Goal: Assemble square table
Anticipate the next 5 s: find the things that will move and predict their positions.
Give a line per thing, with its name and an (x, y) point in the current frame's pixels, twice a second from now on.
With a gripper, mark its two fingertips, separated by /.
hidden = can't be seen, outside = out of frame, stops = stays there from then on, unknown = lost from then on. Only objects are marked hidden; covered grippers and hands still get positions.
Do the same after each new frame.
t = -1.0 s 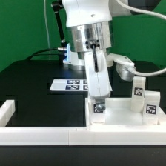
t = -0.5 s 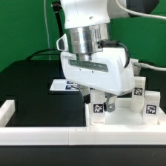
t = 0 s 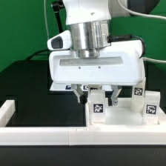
gripper: (84, 103)/(111, 105) (92, 104)/(103, 105) (96, 104)/(97, 108) (100, 103)/(98, 110) (94, 101)/(108, 108) (86, 104)/(113, 106) (93, 104)/(103, 106) (99, 102)/(100, 107) (100, 103)/(97, 108) (97, 102)/(106, 110) (85, 106)/(110, 109)

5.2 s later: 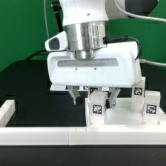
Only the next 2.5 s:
gripper: (81, 105)/(108, 108) (88, 106)/(99, 108) (89, 105)/(95, 108) (95, 104)/(91, 109) (96, 103)/(91, 109) (105, 82)/(94, 91)

